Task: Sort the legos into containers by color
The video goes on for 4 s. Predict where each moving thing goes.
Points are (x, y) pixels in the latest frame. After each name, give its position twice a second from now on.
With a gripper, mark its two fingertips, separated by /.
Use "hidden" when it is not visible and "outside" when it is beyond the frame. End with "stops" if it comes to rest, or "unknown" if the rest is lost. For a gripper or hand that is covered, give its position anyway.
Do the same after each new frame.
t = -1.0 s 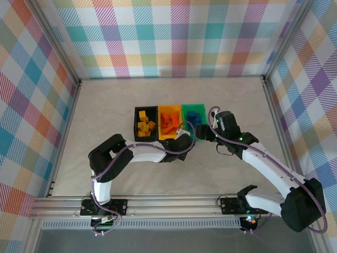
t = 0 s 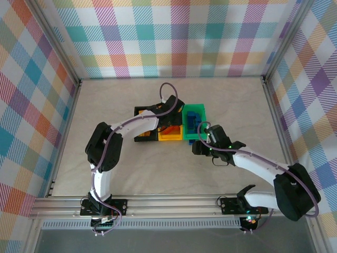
blue lego brick: (192, 143) hidden hidden hidden (191, 121) stops
robot's left gripper: (163, 119)/(177, 119) (152, 122)/(171, 119) (141, 135)/(160, 132) (126, 138)/(145, 133) (108, 132)/(126, 123) (97, 133)/(115, 128) (103, 129)/(121, 126) stops
robot's right gripper: (194, 148)/(205, 148) (187, 143)/(198, 143) (191, 143)/(196, 143) (191, 120)/(196, 120) (187, 107)/(205, 108) (204, 122)/(223, 124) (221, 125)/(241, 127) (225, 126)/(242, 127) (224, 123)/(241, 124)

